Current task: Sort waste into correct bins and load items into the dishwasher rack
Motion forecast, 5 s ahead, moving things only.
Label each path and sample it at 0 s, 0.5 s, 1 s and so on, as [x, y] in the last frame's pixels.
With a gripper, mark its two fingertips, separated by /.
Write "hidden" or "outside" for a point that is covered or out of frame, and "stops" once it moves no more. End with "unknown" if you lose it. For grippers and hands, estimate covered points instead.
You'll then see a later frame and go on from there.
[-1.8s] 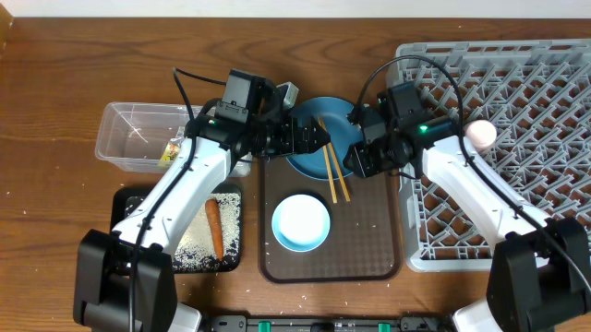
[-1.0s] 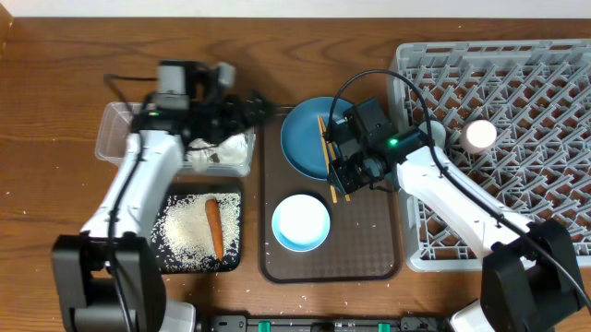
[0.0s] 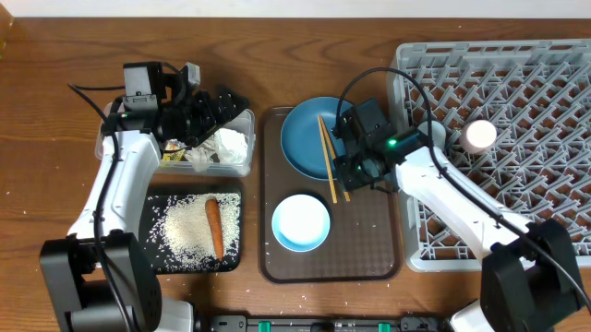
wooden chopstick: [334, 159] [334, 159] [334, 159] [334, 159] [333, 159] [331, 159] [330, 157] [336, 150] [408, 110] [459, 103] hidden
robot's right gripper: [337, 177]/[349, 173] [335, 179]/[346, 175] [337, 183]/[347, 179] [340, 186]/[347, 184] [341, 186]/[347, 184] [343, 188]/[347, 187] [344, 187]/[345, 187] [353, 178]/[353, 178] [417, 151]/[417, 151] [458, 147]/[458, 147] [462, 153]/[462, 153]

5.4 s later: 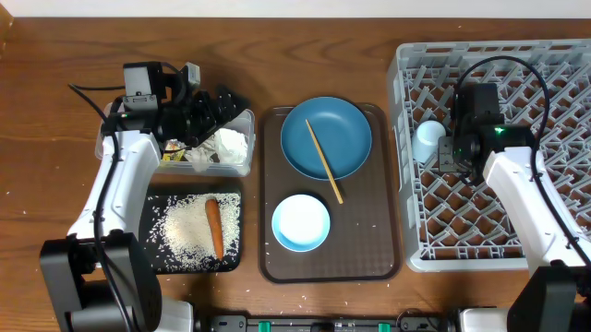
robot's right gripper: [457, 158]/[464, 158] [458, 158]/[464, 157] [453, 153]/[460, 154] [407, 144]/[417, 145] [356, 152]/[373, 150] [332, 169]/[348, 163] [330, 182]/[340, 179] [321, 192]/[334, 187] [324, 191]/[337, 185] [326, 192]/[337, 187] [331, 195]/[336, 193]

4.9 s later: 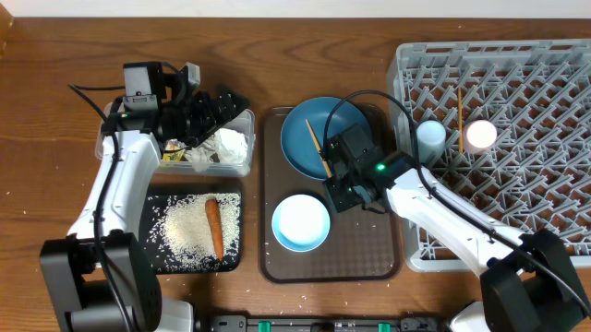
wooden chopstick: [324, 161] [313, 154] [325, 144] [397, 96] [428, 92] [447, 99] [448, 115] [444, 132] [442, 139] stops
robot's right gripper: [330, 195]/[337, 192] [334, 194]/[334, 194] [349, 184]/[349, 184] [418, 146]/[418, 146] [450, 149]/[450, 149] [456, 156]/[456, 156] [448, 157]/[464, 155] [444, 157]/[463, 155] [376, 151]/[389, 147] [303, 187]/[315, 176] [267, 239]/[275, 227]

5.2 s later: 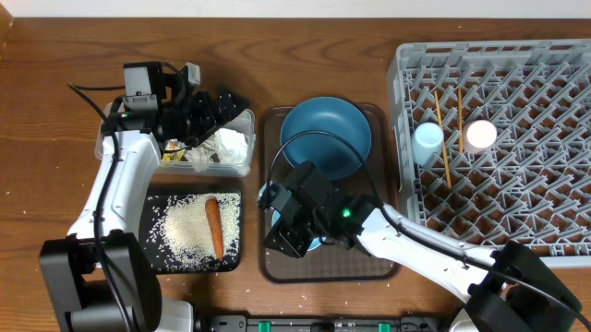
light blue bowl: [301, 222] [300, 222] [300, 222] [299, 222] [298, 221] [299, 217] [318, 196] [361, 186] [404, 176] [423, 178] [427, 186]
robot's right gripper: [265, 243]/[274, 231] [276, 233]/[288, 223] [269, 247]/[282, 235] [274, 245]/[279, 241] [271, 243]/[276, 238] [274, 236]/[274, 236] [303, 199]/[303, 199] [382, 163]/[382, 163] [420, 161]/[420, 161] [438, 171]/[438, 171] [428, 187]/[428, 187]

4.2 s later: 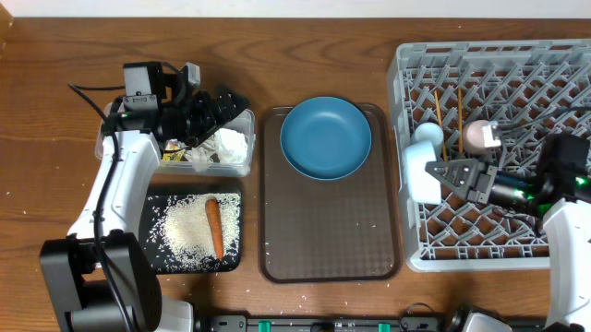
light blue bowl: [421, 172] [425, 181] [428, 190] [428, 192] [428, 194] [433, 196] [443, 202] [443, 213] stops
robot's right gripper: [428, 166]/[428, 166] [437, 174]/[437, 174] [431, 187]/[431, 187] [447, 179]/[447, 179] [435, 186]/[435, 186] [444, 190]/[444, 190] [462, 194]/[462, 194] [488, 197]/[488, 197] [495, 177]/[497, 180] [433, 186]/[434, 186] [427, 217]/[427, 217]

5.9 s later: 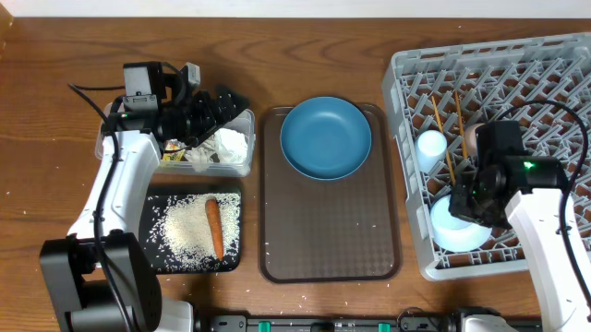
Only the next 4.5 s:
robot's right gripper: [466, 212]/[470, 213] [446, 182]/[458, 185] [446, 192]/[458, 194] [465, 223]/[470, 224] [441, 186]/[453, 189] [421, 173]/[433, 174] [411, 176]/[422, 176] [412, 181]/[420, 181] [414, 173]/[415, 173] [414, 168]/[415, 168]

